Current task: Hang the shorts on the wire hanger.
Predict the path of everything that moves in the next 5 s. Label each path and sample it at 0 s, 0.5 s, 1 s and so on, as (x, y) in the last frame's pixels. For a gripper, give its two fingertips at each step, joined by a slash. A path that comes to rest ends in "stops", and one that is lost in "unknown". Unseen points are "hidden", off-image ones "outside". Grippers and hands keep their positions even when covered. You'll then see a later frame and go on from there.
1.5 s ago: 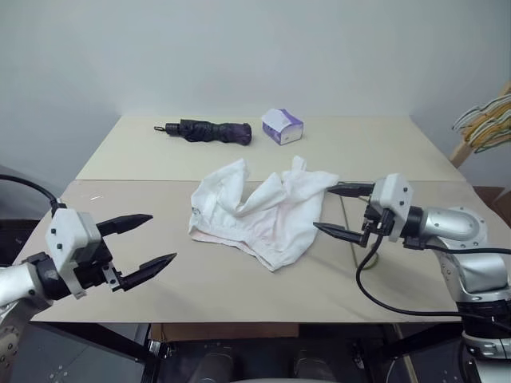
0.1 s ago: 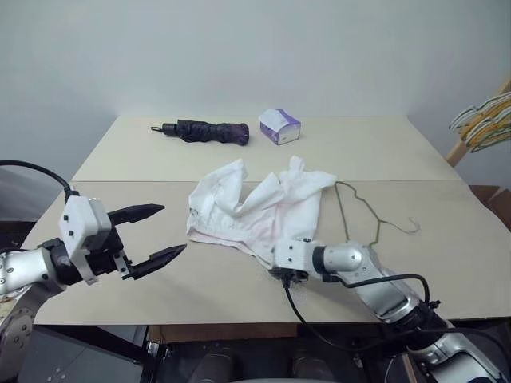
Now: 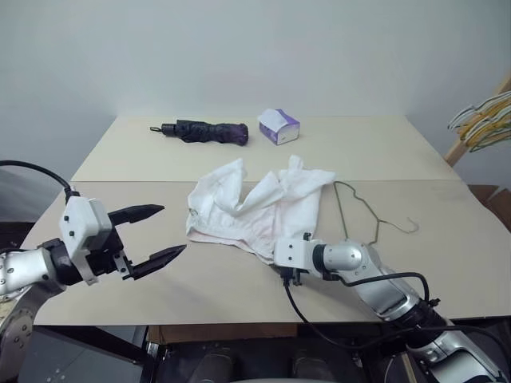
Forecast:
white shorts: (257, 211) (269, 214) (280, 217) (286, 218) (290, 217) (291, 221) (289, 219) (287, 216) (281, 218) (270, 222) (264, 225)
green wire hanger: (363, 223) (360, 222) (356, 221) (351, 220) (354, 219) (350, 219) (348, 218) (345, 216) (345, 217) (348, 219) (350, 219)
left gripper: (165, 207)/(187, 245) (170, 207)/(191, 245) (175, 207)/(195, 246) (183, 203)/(201, 240) (192, 201)/(209, 239) (216, 195)/(241, 207) (241, 197)/(260, 208) (254, 197)/(264, 204) (231, 197)/(235, 199) (176, 219)/(184, 219) (160, 243)/(182, 253)
right gripper: (274, 259)/(272, 266) (295, 242)/(297, 261) (316, 224)/(321, 255) (281, 233)/(277, 272) (275, 264)/(275, 270) (288, 271)/(289, 274) (286, 269)/(287, 272) (283, 267)/(284, 271) (284, 265)/(284, 269) (284, 267)/(285, 271) (288, 266)/(289, 270)

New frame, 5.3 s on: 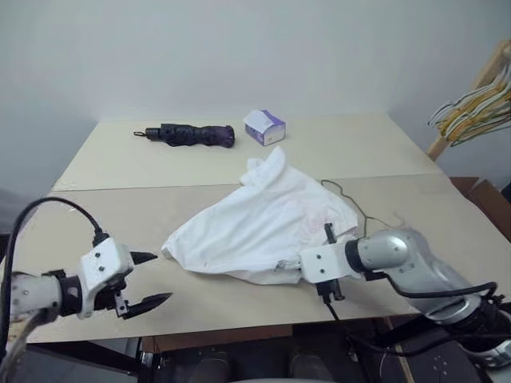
white shorts: (265, 224) (264, 225) (265, 224) (263, 223) (249, 245) (234, 124) (242, 38) (224, 178) (226, 207) (227, 236) (229, 259)
green wire hanger: (351, 219) (347, 219) (347, 219) (347, 219) (343, 218) (343, 215) (339, 213) (319, 204) (325, 209) (331, 213) (338, 217)
left gripper: (158, 256)/(172, 294) (187, 251)/(184, 292) (190, 256)/(189, 276) (189, 260)/(189, 263) (157, 310)/(159, 313) (137, 96)/(141, 100) outside (161, 211)/(161, 215) (162, 255)/(155, 271) (163, 298)/(150, 326) (162, 314)/(144, 365)
right gripper: (299, 263)/(300, 267) (314, 255)/(315, 258) (314, 253)/(315, 256) (314, 251)/(315, 255) (317, 267)/(320, 273) (303, 67)/(304, 72) (331, 16)/(332, 21) (291, 189)/(291, 194) (300, 208)/(302, 219) (310, 228)/(312, 244) (319, 242)/(323, 270)

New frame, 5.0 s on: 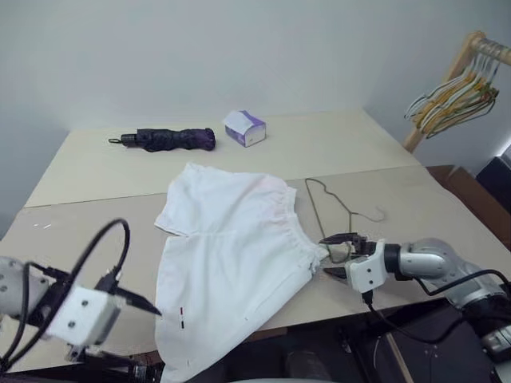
white shorts: (229, 259) (230, 259) (232, 259) (232, 259) (225, 259) (214, 263) (203, 269) (201, 270) (201, 270) (209, 265) (216, 261)
green wire hanger: (338, 217) (339, 217) (340, 216) (343, 215) (332, 166) (311, 155) (288, 165) (284, 163) (275, 172) (275, 188) (277, 195)
left gripper: (162, 314)/(144, 365) (187, 196)/(190, 241) (209, 191)/(216, 231) (212, 191)/(220, 231) (218, 146)/(233, 175) (229, 153)/(242, 179) (243, 193)/(247, 215) (244, 207)/(245, 214) (232, 205)/(232, 209) stops
right gripper: (319, 242)/(323, 270) (363, 217)/(348, 247) (339, 231)/(332, 246) (350, 228)/(349, 235) (359, 195)/(360, 199) (351, 183)/(351, 187) (334, 185)/(333, 189) (332, 180)/(331, 186) (334, 187)/(329, 213) (326, 194)/(320, 229) (315, 204)/(312, 220)

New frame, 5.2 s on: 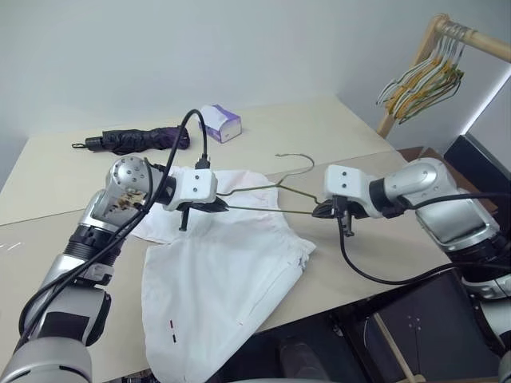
white shorts: (216, 261) (216, 261) (216, 261) (220, 260) (221, 259) (222, 260) (226, 261) (228, 261) (230, 261) (234, 247) (222, 255)
green wire hanger: (277, 195) (281, 200) (329, 201) (336, 210) (335, 216) (331, 218) (332, 221) (317, 216) (318, 209) (294, 166) (272, 177)
left gripper: (228, 207)/(228, 211) (232, 207)/(231, 215) (202, 169)/(206, 205) (204, 179)/(208, 216) (205, 184)/(208, 222) (204, 186)/(207, 223) (200, 189)/(204, 227) (197, 190)/(203, 228) (196, 189)/(203, 227) (190, 139)/(204, 178) (208, 161)/(208, 202)
right gripper: (313, 211)/(312, 215) (315, 218)/(315, 222) (351, 243)/(350, 246) (349, 252)/(348, 255) (346, 257)/(346, 261) (348, 258)/(348, 261) (355, 261)/(355, 264) (339, 253)/(339, 256) (339, 245)/(339, 248) (324, 205)/(323, 208) (309, 212)/(308, 215)

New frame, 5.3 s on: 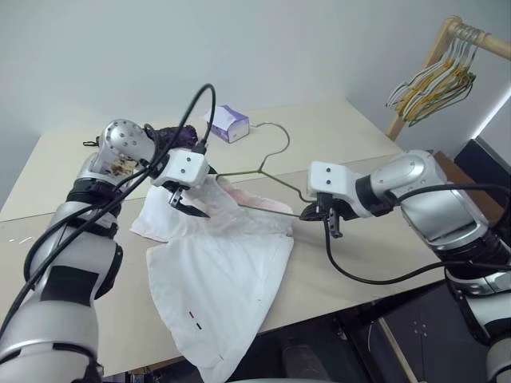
white shorts: (216, 259) (214, 259) (213, 259) (212, 259) (212, 258) (215, 260) (220, 267) (237, 260) (253, 248) (255, 245) (263, 248)
green wire hanger: (259, 184) (259, 183) (257, 181) (256, 180) (253, 173) (246, 178) (233, 196) (233, 201) (240, 195) (243, 188) (258, 184)
left gripper: (218, 174)/(210, 217) (215, 184)/(212, 212) (212, 193)/(211, 210) (208, 203)/(210, 207) (207, 201)/(208, 205) (202, 204)/(203, 208) (192, 217)/(193, 221) (195, 219)/(196, 222) (203, 213)/(205, 216) (203, 209)/(205, 212) (212, 203)/(214, 207)
right gripper: (300, 215)/(299, 219) (311, 218)/(306, 226) (325, 220)/(313, 235) (339, 222)/(321, 243) (291, 220)/(282, 229) (277, 218)/(276, 221) (290, 215)/(290, 218) (284, 214)/(283, 217) (284, 210)/(277, 223) (311, 194)/(295, 221) (303, 204)/(299, 214)

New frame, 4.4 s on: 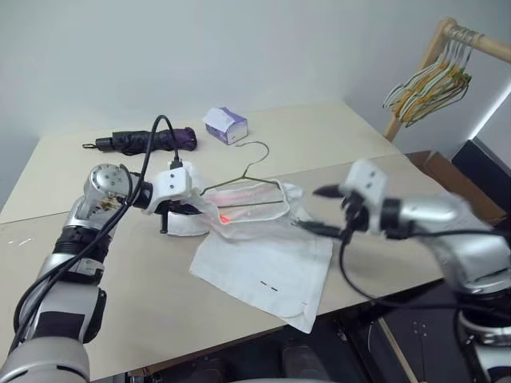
white shorts: (254, 244) (261, 248) (267, 250) (269, 251) (288, 247) (346, 219) (414, 192) (446, 195) (466, 206) (474, 212) (476, 220)
green wire hanger: (240, 188) (255, 184) (271, 183) (287, 186) (333, 188) (422, 167) (489, 141) hidden hidden hidden hidden
left gripper: (201, 210)/(203, 213) (210, 204)/(212, 208) (218, 193)/(219, 203) (222, 173)/(225, 199) (226, 130)/(239, 161) (254, 98)/(274, 126) (272, 77)/(296, 106) (268, 75)/(291, 105) (262, 85)/(284, 115) (262, 91)/(284, 122) (261, 97)/(283, 128)
right gripper: (312, 192)/(294, 223) (305, 202)/(298, 216) (304, 212)/(304, 216) (315, 222)/(315, 226) (340, 231)/(340, 235) (392, 205)/(392, 209) (453, 165)/(454, 170) (480, 156)/(481, 161) outside outside outside

